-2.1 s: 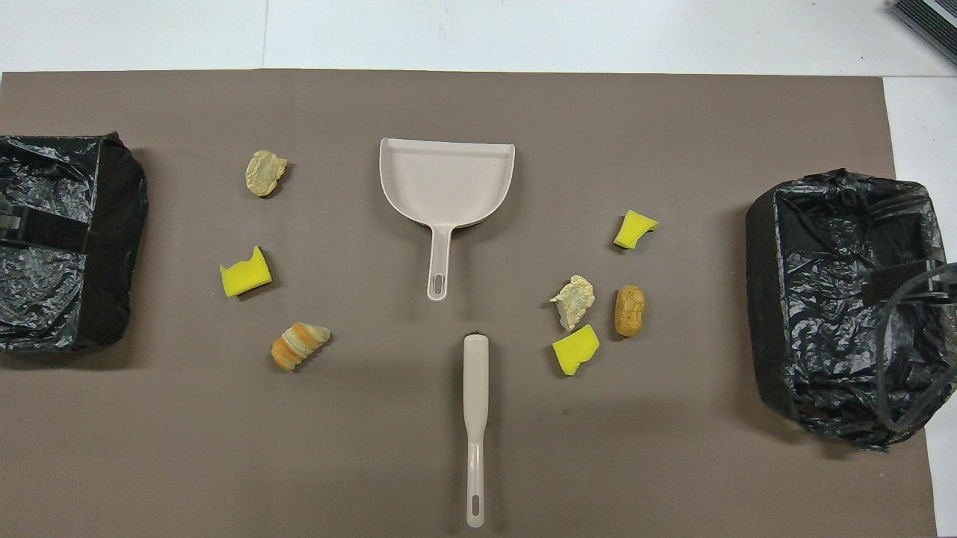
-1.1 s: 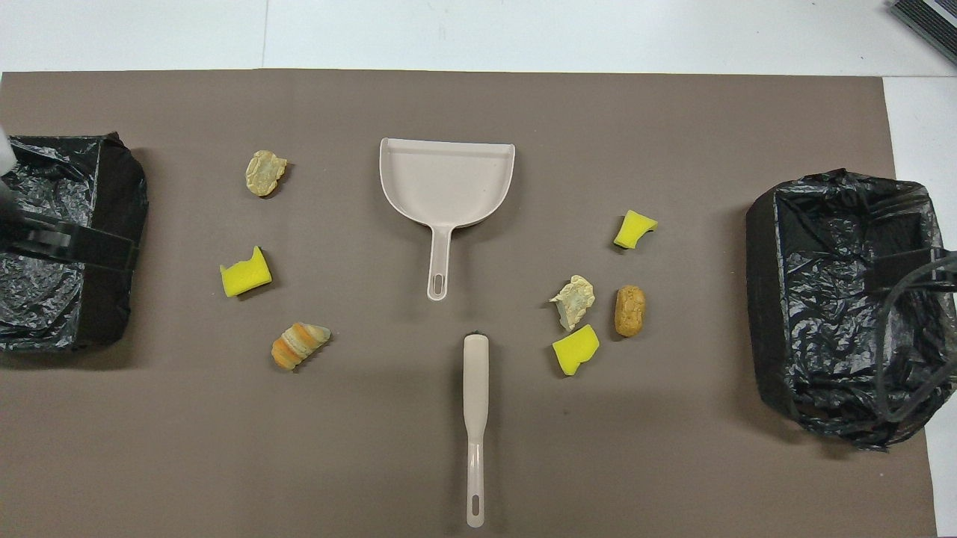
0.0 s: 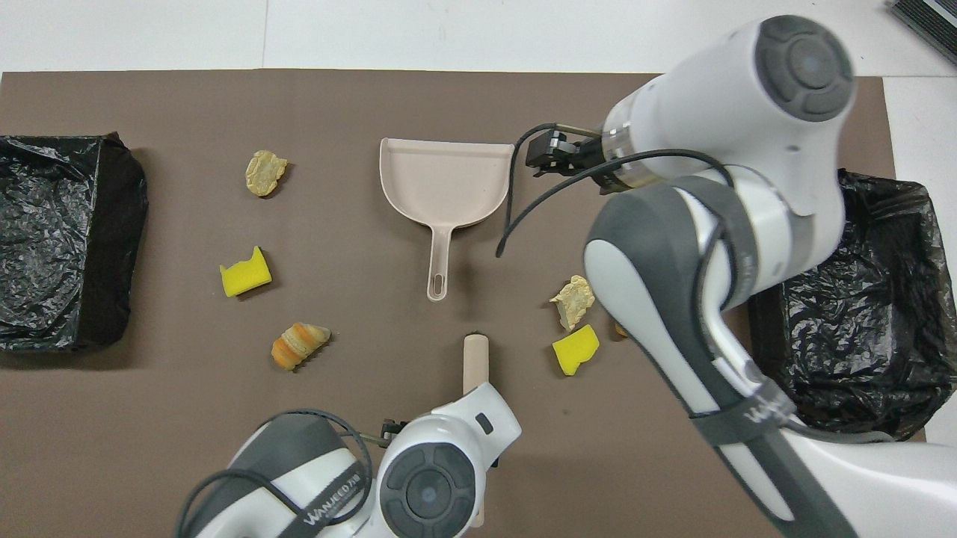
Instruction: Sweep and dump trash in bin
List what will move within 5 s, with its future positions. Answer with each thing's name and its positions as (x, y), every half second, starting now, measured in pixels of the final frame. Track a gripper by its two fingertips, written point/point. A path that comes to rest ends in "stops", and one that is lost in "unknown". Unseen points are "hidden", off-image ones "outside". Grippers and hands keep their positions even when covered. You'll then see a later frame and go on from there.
beige dustpan: (446, 197) (446, 197) (446, 197) (446, 197) (459, 195) (491, 166) (537, 161) (589, 182) (570, 188) (510, 183) (476, 183)
beige hand brush: (476, 427) (476, 427) (476, 427) (476, 427) (476, 427) (476, 426) (468, 421) (453, 416) (337, 297) (216, 209) (171, 168)
robot's left gripper: (474, 440)/(412, 429) (505, 471)/(450, 461) (496, 467)/(459, 461) (476, 457)/(466, 456) (491, 455)/(446, 450) (497, 442)/(440, 437) (480, 444)/(452, 439) (453, 433)/(438, 430) (336, 315)/(320, 312) (190, 224)/(176, 216) (157, 185)/(146, 173)
robot's right gripper: (586, 189)/(526, 172) (500, 233)/(442, 219) (476, 259)/(422, 251) (478, 271)/(429, 265) (467, 266)/(448, 264) (513, 236)/(493, 238) (606, 220)/(588, 230) (664, 205)/(652, 221) (644, 204)/(635, 221) (573, 214)/(563, 230) (552, 215)/(541, 232)

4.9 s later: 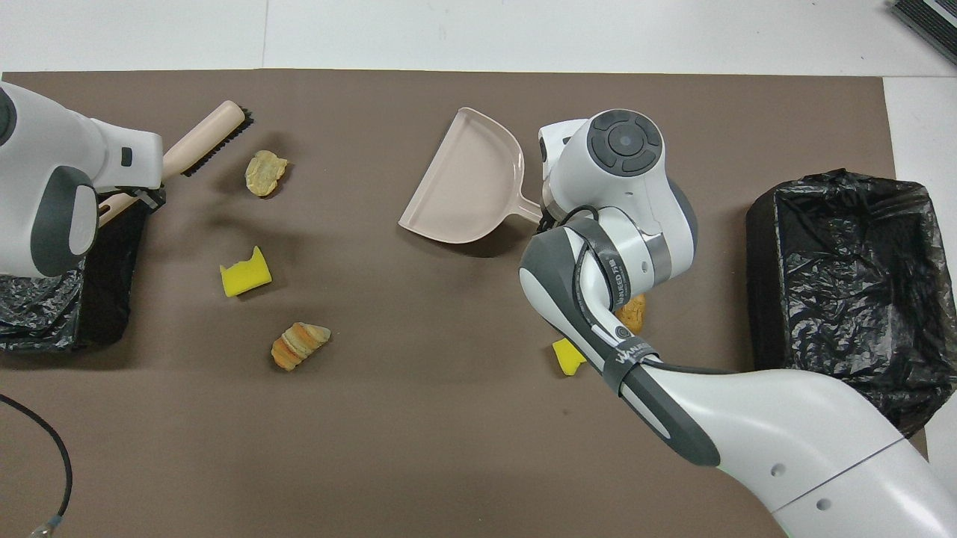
beige dustpan: (476, 182) (478, 184) (478, 184) (478, 184) (474, 222) (470, 236) (442, 260) (437, 262) (437, 262) (476, 258) (468, 261)
beige hand brush: (167, 163) (185, 189) (201, 250) (209, 296) (213, 356) (221, 368) (291, 364) (358, 348) (381, 317) (312, 266) (266, 262)
ridged tan food piece: (266, 173) (268, 178) (289, 225) (304, 254) (305, 256) (305, 256) (327, 244) stops
yellow and green sponge piece: (245, 273) (245, 273) (255, 282) (270, 294) (271, 294) (271, 294) (324, 284) (377, 258) (408, 242) (452, 236) (449, 240)
striped croissant piece: (301, 345) (301, 345) (301, 345) (301, 345) (301, 345) (301, 345) (336, 336) hidden hidden (403, 242) (405, 241)
robot's left gripper: (152, 183)/(140, 171) (174, 215)/(165, 203) (197, 290)/(187, 279) (207, 317)/(192, 309) (217, 372)/(199, 373) (265, 385)/(249, 390) (306, 377)/(290, 380) (373, 374)/(357, 375) (395, 325)/(379, 326) (323, 283)/(307, 285) (270, 284)/(255, 285)
robot's right gripper: (552, 216)/(542, 231) (560, 201)/(534, 241) (559, 205)/(538, 240) (554, 216)/(546, 231) (558, 222)/(555, 240) (531, 252)/(531, 270) (518, 261)/(516, 279) (513, 263)/(510, 281) (519, 261)/(516, 279) (557, 250)/(556, 268) (544, 264)/(541, 282)

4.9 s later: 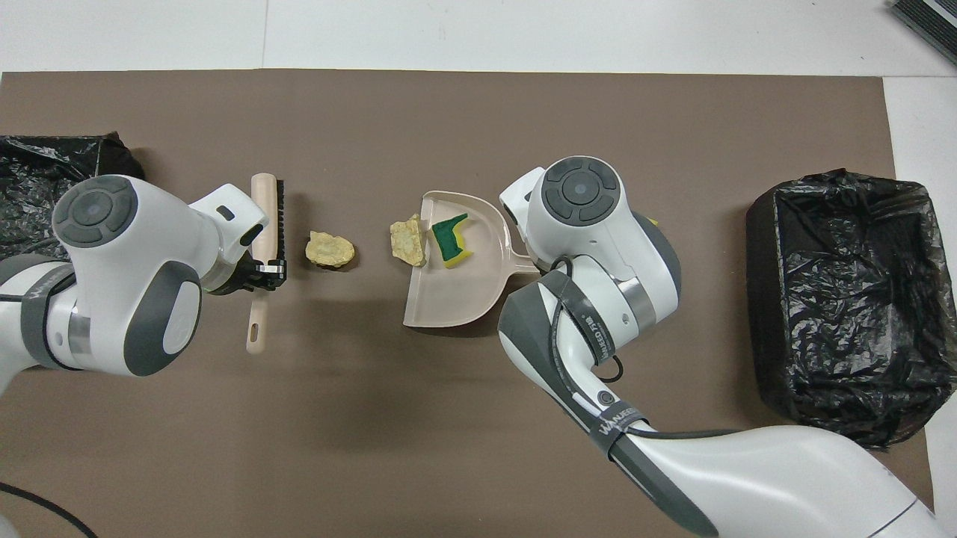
beige dustpan: (471, 260) (455, 263) (455, 264) (458, 261) (500, 240) (602, 198) (764, 214) (864, 242) (913, 295) (929, 299) (925, 252)
beige hand brush: (262, 260) (281, 269) (344, 287) (378, 297) (370, 306) (375, 345) (418, 415) (450, 457) (452, 470) stops
ridged tan food piece: (329, 250) (329, 250) (386, 276) (425, 289) (465, 268) (571, 232) (730, 247) (828, 273) (827, 333) (840, 369) (838, 372)
yellow and green sponge piece: (452, 239) (438, 242) (450, 240) (461, 236) (504, 217) (607, 173) (762, 182) (855, 206) (889, 255) (829, 267) (819, 276)
striped croissant piece: (407, 241) (397, 241) (418, 251) (434, 254) (474, 234) (579, 192) (735, 203) (830, 229) (843, 276) (800, 277) (797, 276)
robot's left gripper: (270, 280)/(255, 281) (302, 283)/(287, 281) (367, 311)/(353, 307) (387, 313)/(371, 312) (364, 322)/(347, 322) (356, 341)/(340, 342) (434, 441)/(418, 442) (465, 500)/(449, 503) (464, 496)/(440, 499) (450, 448)/(390, 454) (341, 347)/(271, 345)
robot's right gripper: (549, 259)/(547, 277) (527, 271)/(523, 289) (522, 274)/(517, 292) (523, 274)/(518, 291) (552, 251)/(547, 269) (664, 208)/(659, 229) (881, 222)/(880, 244) outside outside outside outside

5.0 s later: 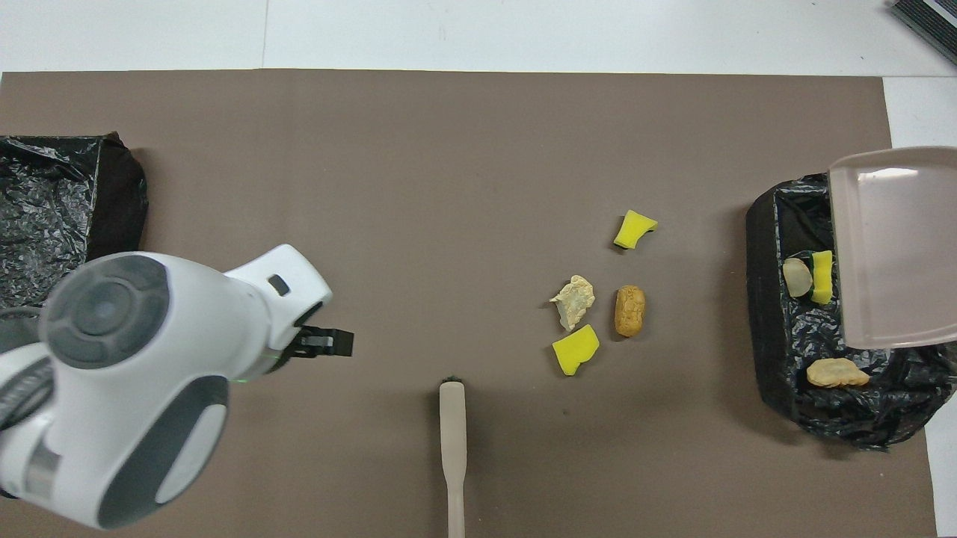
beige dustpan: (924, 248) (763, 143) (571, 142) (469, 194) (437, 215) stops
robot's left gripper: (328, 340)/(257, 336) (191, 292)/(107, 281) (181, 263)/(95, 249) (179, 259)/(93, 246) (173, 259)/(87, 247) (165, 249)/(79, 239) (165, 249)/(78, 239) (165, 250)/(78, 240) (199, 260)/(115, 246) (376, 278)/(307, 266) (462, 310)/(403, 304)
robot's right gripper: outside (861, 197)/(841, 221) (621, 217)/(601, 227) (479, 272)/(459, 274) (447, 285)/(428, 286) (466, 285)/(416, 287) (481, 367)/(415, 369) (491, 484)/(428, 488) (491, 506)/(430, 508) (481, 524)/(431, 529) (464, 523)/(447, 525)

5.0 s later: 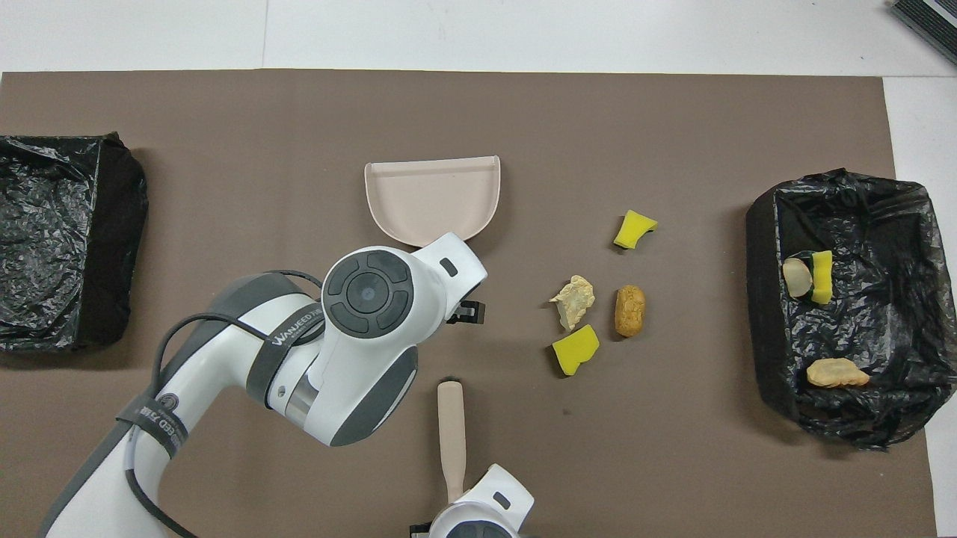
beige dustpan: (434, 217) (434, 217) (439, 214) (437, 204) (413, 200) (409, 240) (423, 275) (433, 301) (436, 313) (432, 317) (416, 313)
beige hand brush: (455, 472) (467, 469) (504, 468) (581, 440) (681, 369) (686, 363) (637, 383) (578, 396) (547, 400) (533, 391) (575, 361)
pale crumpled food scrap: (573, 300) (573, 300) (573, 300) (573, 300) (573, 300) (573, 300) (561, 297) (540, 289) (529, 285) stops
brown nugget: (630, 311) (630, 311) (630, 311) (630, 311) (630, 311) (625, 313) (591, 330) (537, 342) (508, 345) (480, 343) (451, 335)
yellow sponge piece: (576, 348) (576, 348) (576, 348) (576, 348) (576, 348) (576, 348) (557, 357) (525, 377) (507, 386) (497, 375) (515, 373)
robot's left gripper: (462, 309)/(402, 303) (467, 302)/(412, 296) (451, 296)/(410, 292) (425, 286)/(406, 282) (344, 267)/(331, 252) (315, 273)/(312, 253) (333, 303)/(332, 283) (335, 321)/(334, 301) (338, 327)/(338, 307) (335, 328)/(336, 308) (323, 323)/(324, 303)
robot's right gripper: (465, 523)/(447, 525) (467, 517)/(451, 518) (514, 537)/(497, 537) (610, 492)/(592, 492) (720, 401)/(703, 405) (723, 400)/(708, 406) (634, 433)/(619, 437) (582, 445)/(567, 447) (540, 444)/(526, 445) (497, 445)/(483, 446) (601, 415)/(584, 419)

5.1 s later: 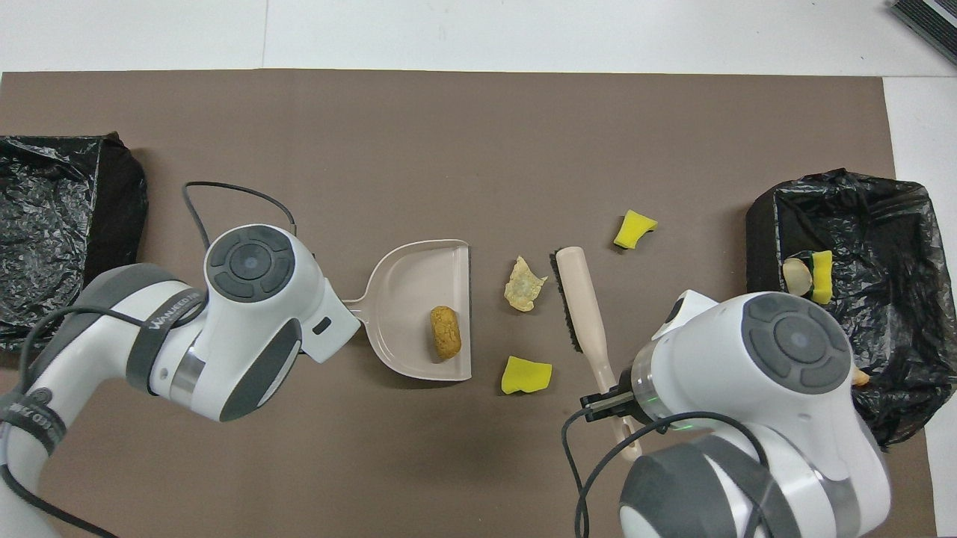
beige dustpan: (410, 309) (362, 349) (353, 365) (383, 361) (384, 357) (384, 357) (389, 363) (391, 355) (388, 330) (379, 295) (372, 267)
beige hand brush: (597, 350) (619, 331) (586, 332) (482, 387) (462, 399) (548, 403) (521, 427) (468, 407) (473, 373) (591, 312) (685, 265)
pale crumpled food scrap: (523, 285) (523, 285) (523, 285) (434, 318) (389, 333) (389, 333) (395, 339) (399, 330) (394, 305) (385, 271) (378, 244)
brown nugget: (444, 332) (402, 370) (394, 381) (423, 376) (422, 375) (423, 374) (424, 382) (392, 372) (386, 348) (377, 313) (369, 285)
yellow sponge piece: (525, 375) (525, 375) (525, 375) (510, 376) (502, 381) (502, 384) (485, 379) (434, 368) (419, 340) (411, 307) (404, 281)
robot's left gripper: (311, 318)/(311, 298) (256, 365)/(255, 344) (261, 413)/(256, 392) (287, 399)/(282, 379) (288, 396)/(284, 376) (289, 392)/(286, 372) (289, 392)/(286, 372) (292, 387)/(289, 367) (289, 365)/(286, 346) (290, 325)/(286, 305) (271, 292)/(268, 272)
robot's right gripper: (621, 400)/(604, 405) (644, 370)/(629, 375) (565, 385)/(551, 389) (488, 436)/(473, 440) (527, 442)/(510, 444) (592, 493)/(576, 493) (524, 474)/(509, 473) (462, 459)/(448, 457) (455, 447)/(440, 446) (603, 407)/(585, 410) (746, 276)/(730, 285)

